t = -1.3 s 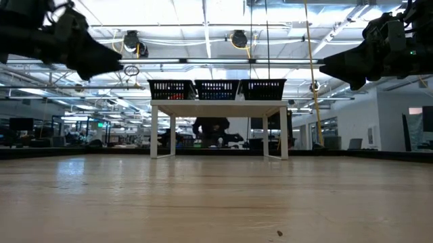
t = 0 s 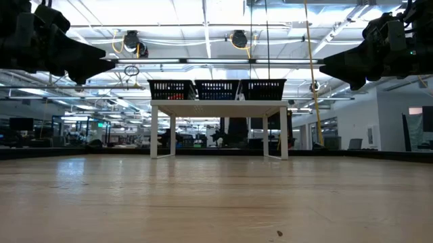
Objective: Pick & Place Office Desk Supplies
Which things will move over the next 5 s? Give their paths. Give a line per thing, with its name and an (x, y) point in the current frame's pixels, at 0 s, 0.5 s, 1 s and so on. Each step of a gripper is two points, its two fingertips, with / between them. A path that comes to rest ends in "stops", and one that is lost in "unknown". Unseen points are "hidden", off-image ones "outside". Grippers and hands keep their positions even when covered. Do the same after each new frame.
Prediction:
robot's left gripper: (115, 64)/(105, 53) (108, 68)/(97, 58) (111, 64)/(99, 53) (110, 65)/(96, 54) (110, 60)/(97, 49) stops

